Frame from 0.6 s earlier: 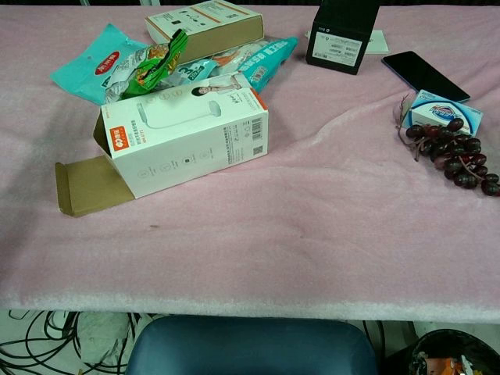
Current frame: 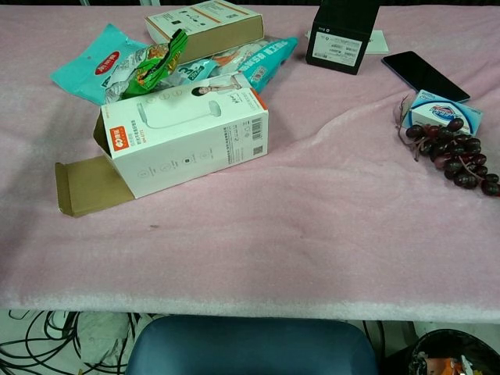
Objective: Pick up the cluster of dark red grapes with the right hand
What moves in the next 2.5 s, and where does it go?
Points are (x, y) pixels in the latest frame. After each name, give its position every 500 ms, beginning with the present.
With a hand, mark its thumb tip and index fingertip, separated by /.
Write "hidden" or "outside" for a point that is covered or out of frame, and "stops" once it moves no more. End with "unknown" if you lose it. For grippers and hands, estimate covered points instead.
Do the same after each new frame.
cluster of dark red grapes: (453, 152) (453, 152) (453, 152) (457, 154) (466, 129) hidden
black five-fingered robot hand: outside outside (458, 168)/(444, 81) (454, 163)/(443, 129) (469, 132)/(462, 104) outside

